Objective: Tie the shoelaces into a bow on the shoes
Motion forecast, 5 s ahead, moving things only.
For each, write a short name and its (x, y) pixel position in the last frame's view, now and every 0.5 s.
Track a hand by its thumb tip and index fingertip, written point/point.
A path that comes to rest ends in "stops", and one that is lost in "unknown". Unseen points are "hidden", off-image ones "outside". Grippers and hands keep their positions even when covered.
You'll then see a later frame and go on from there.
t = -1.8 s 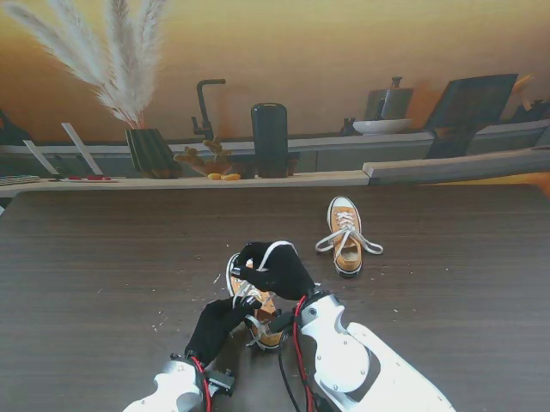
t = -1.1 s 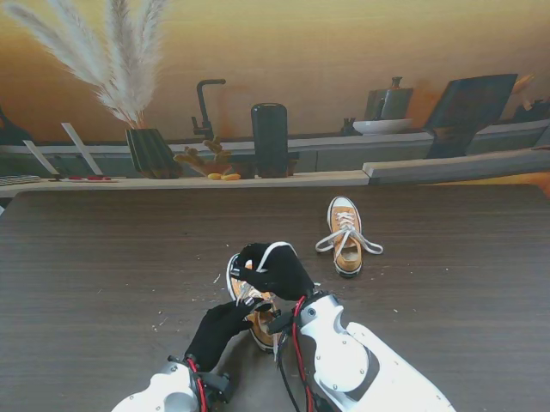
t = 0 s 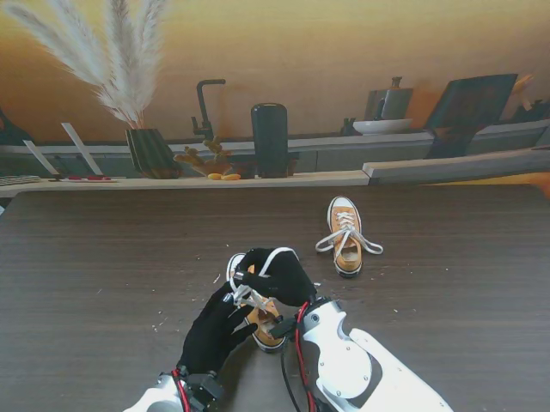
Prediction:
left black-gloved robot hand: (228, 297)/(235, 285) (233, 291)/(237, 287) (235, 288)/(234, 282) (233, 284)/(227, 276) (221, 276)/(223, 270) (211, 270)/(216, 265) (204, 271)/(206, 265) (200, 276)/(198, 268) (201, 282)/(198, 273) (205, 289)/(203, 279) (208, 293)/(204, 283)
right black-gloved robot hand: (235, 276)/(240, 268) (236, 277)/(241, 269) (239, 277)/(242, 269) (243, 276)/(245, 269) (251, 273)/(254, 267) (262, 268)/(259, 268) (270, 268)/(266, 269) (281, 271)/(283, 267) (286, 271)/(291, 266) (288, 270)/(294, 265) (287, 263)/(292, 258)

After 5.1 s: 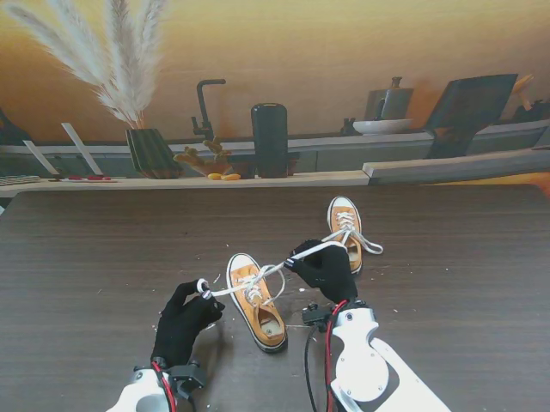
white shoelace: (266, 281) (266, 281) (266, 282) (268, 282) (267, 286) (264, 292) (261, 295) (258, 297) stops
left black-gloved robot hand: (208, 294)/(205, 284) (207, 293)/(205, 284) (206, 293)/(203, 283) (202, 293)/(199, 284) (191, 298)/(188, 289) (172, 301)/(169, 293) (158, 306)/(155, 298) (141, 307)/(138, 300) (142, 307)/(137, 299) (149, 310)/(141, 307) (142, 305)/(144, 322)
right black-gloved robot hand: (287, 262)/(292, 257) (288, 262)/(293, 257) (293, 263)/(298, 257) (306, 266)/(311, 257) (317, 270)/(321, 260) (324, 277)/(328, 268) (332, 285)/(335, 275) (335, 290)/(338, 280) (336, 289)/(340, 280) (337, 289)/(345, 286) (338, 291)/(349, 304)

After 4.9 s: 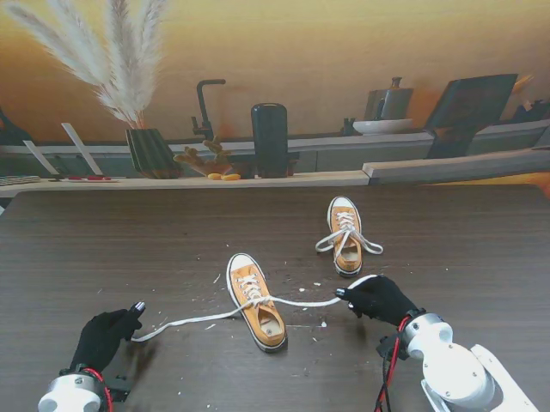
white shoelace: (260, 300) (260, 300) (260, 300) (258, 304) (257, 308) stops
left black-gloved robot hand: (142, 305)/(140, 324) (143, 305)/(163, 311) (168, 318)/(183, 315) (177, 322)/(189, 317) (186, 327)/(195, 320) (191, 330)/(196, 319) (193, 333)/(197, 320) (196, 336)/(200, 324) stops
right black-gloved robot hand: (337, 292)/(351, 305) (346, 284)/(339, 300) (341, 292)/(339, 311) (341, 293)/(339, 313) (340, 294)/(338, 314) (328, 299)/(329, 303) (300, 305)/(302, 290) (281, 309)/(281, 288) (271, 316)/(274, 297) (269, 312)/(274, 299) (272, 303)/(276, 295)

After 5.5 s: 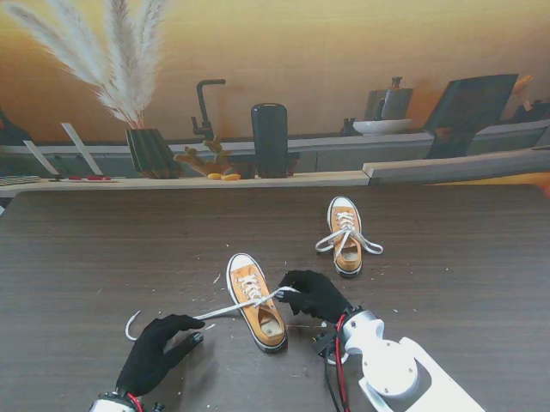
left black-gloved robot hand: (201, 336)/(205, 324) (210, 329)/(200, 300) (229, 320)/(218, 286) (228, 316)/(219, 292) (230, 316)/(223, 296) (231, 309)/(221, 294) (232, 302)/(219, 291) (225, 298)/(211, 290) (211, 300)/(198, 293) (207, 309)/(194, 302) (203, 308)/(192, 301)
right black-gloved robot hand: (277, 294)/(281, 287) (282, 301)/(286, 292) (285, 301)/(288, 293) (287, 301)/(290, 294) (286, 304)/(290, 295) (284, 304)/(287, 295) (282, 305)/(285, 295) (286, 300)/(289, 292) (296, 292)/(301, 286) (302, 296)/(307, 291) (303, 299)/(306, 293)

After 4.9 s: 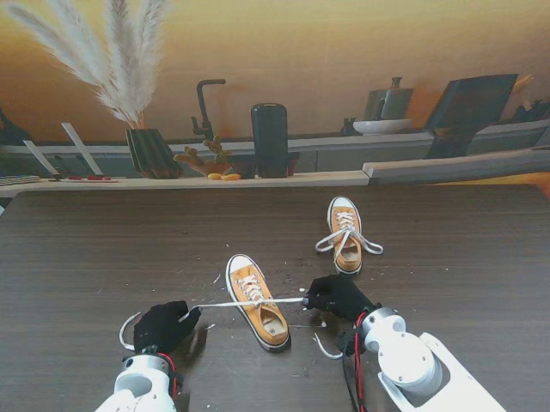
white shoelace: (253, 306) (255, 304) (257, 303) (260, 303) (260, 304) (260, 305) (260, 302) (261, 297) (261, 294) (260, 295) (259, 299)
left black-gloved robot hand: (198, 310)/(186, 304) (219, 302)/(214, 289) (240, 298)/(241, 278) (273, 307)/(269, 278) (275, 307)/(269, 284) (272, 303)/(269, 289) (273, 301)/(267, 289) (272, 303)/(266, 291) (271, 306)/(266, 294) (273, 308)/(267, 297) (277, 313)/(271, 301)
right black-gloved robot hand: (304, 301)/(308, 295) (297, 292)/(298, 285) (290, 286)/(287, 277) (276, 286)/(272, 274) (271, 301)/(269, 293) (286, 322)/(284, 316) (301, 305)/(291, 298) (291, 293)/(285, 267) (285, 276)/(287, 257) (274, 279)/(281, 259) (263, 281)/(275, 265)

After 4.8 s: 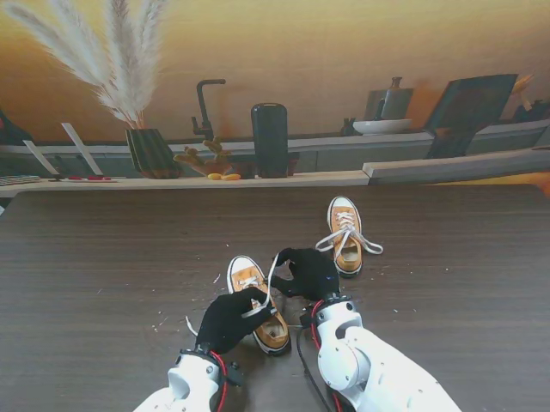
white shoelace: (259, 296) (260, 300) (260, 302) (256, 303) (253, 306) (254, 312) (257, 314) (259, 310) (261, 305) stops
left black-gloved robot hand: (274, 310)/(268, 299) (275, 314)/(269, 300) (265, 315)/(262, 298) (231, 290)/(219, 277) (195, 306)/(189, 293) (189, 356)/(195, 345) (231, 351)/(236, 345) (245, 324)/(256, 322) (247, 300)/(258, 293) (253, 304)/(260, 283) (260, 310)/(261, 280)
right black-gloved robot hand: (268, 281)/(278, 261) (260, 280)/(273, 267) (258, 275)/(269, 270) (265, 283)/(274, 278) (270, 288)/(279, 282) (272, 288)/(280, 282) (273, 285)/(282, 279) (276, 283)/(283, 275) (277, 282)/(281, 274) (273, 285)/(274, 277) (269, 291)/(269, 282)

